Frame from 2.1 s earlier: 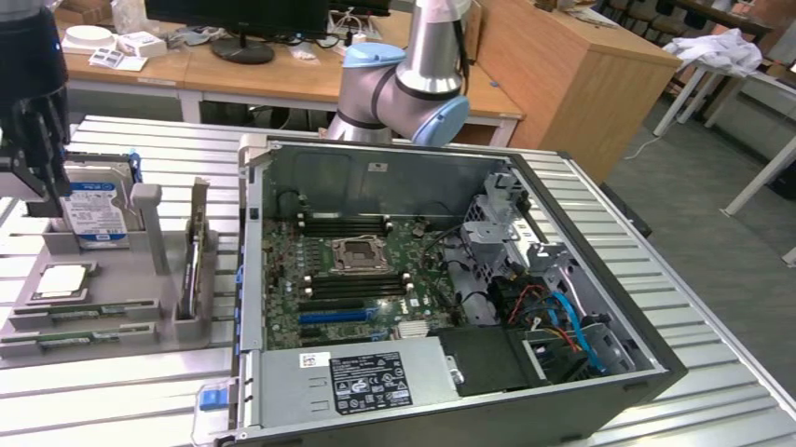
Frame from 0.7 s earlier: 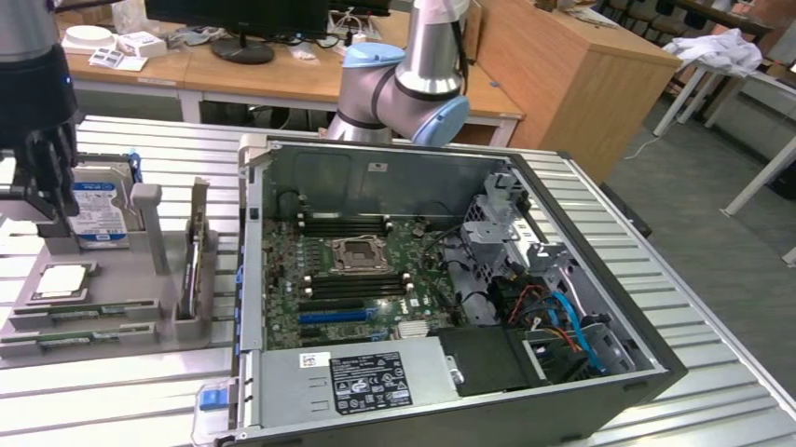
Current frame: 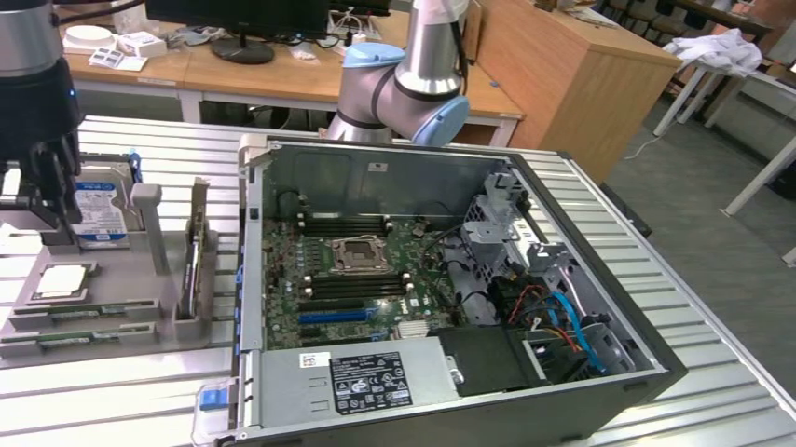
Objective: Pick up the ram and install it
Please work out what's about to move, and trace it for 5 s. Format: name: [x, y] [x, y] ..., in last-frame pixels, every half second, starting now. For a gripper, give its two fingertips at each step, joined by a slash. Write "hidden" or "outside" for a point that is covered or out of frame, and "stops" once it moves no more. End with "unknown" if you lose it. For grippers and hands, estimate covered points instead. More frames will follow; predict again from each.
black robot gripper: [61, 245]/[67, 231] [63, 249]/[69, 236] [64, 254]/[70, 240] [65, 258]/[72, 244] [67, 262]/[73, 248] [68, 266]/[74, 252] [70, 270]/[76, 256] [71, 273]/[77, 260] [73, 277]/[79, 263] [74, 281]/[80, 267] [76, 286]/[81, 272]

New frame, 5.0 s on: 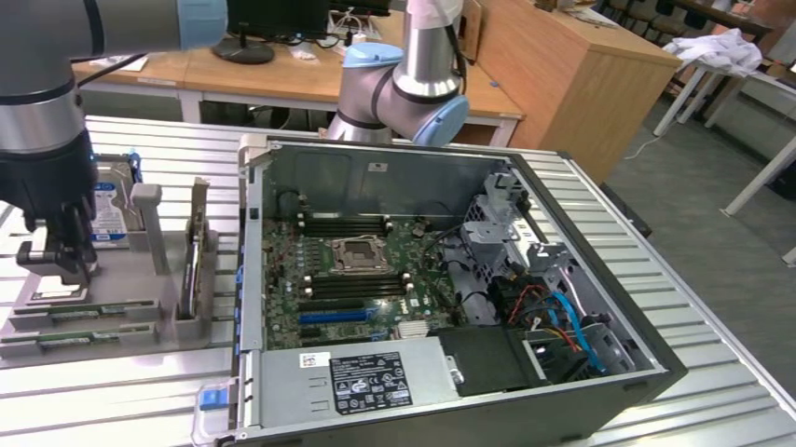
black robot gripper: [76, 286]/[81, 272] [77, 288]/[82, 274] [77, 289]/[82, 276] [76, 291]/[81, 277] [75, 294]/[80, 280] [73, 298]/[78, 284] [70, 303]/[75, 289] [66, 308]/[72, 294] [64, 312]/[70, 297] stops

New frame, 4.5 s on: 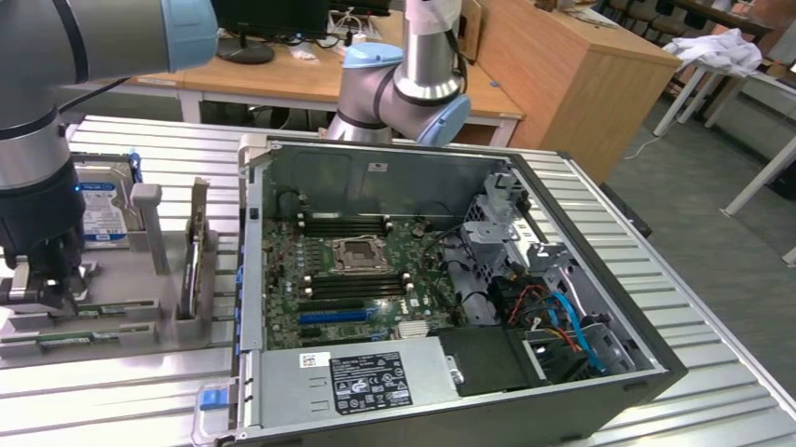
black robot gripper: [62, 315]/[68, 300] [62, 316]/[68, 301] [62, 316]/[68, 302] [63, 318]/[69, 304] [65, 321]/[71, 306] [67, 323]/[72, 308] [68, 325]/[73, 310] [74, 325]/[79, 310] [79, 325]/[84, 310] [85, 325]/[89, 310] [87, 326]/[91, 311]

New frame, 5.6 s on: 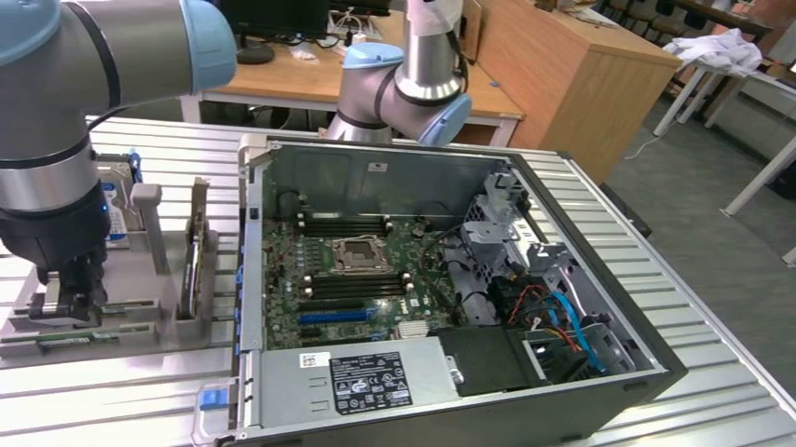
black robot gripper: [88, 327]/[92, 312] [89, 329]/[93, 314] [89, 331]/[93, 316] [91, 334]/[94, 319] [91, 336]/[94, 321] [91, 337]/[95, 323] stops

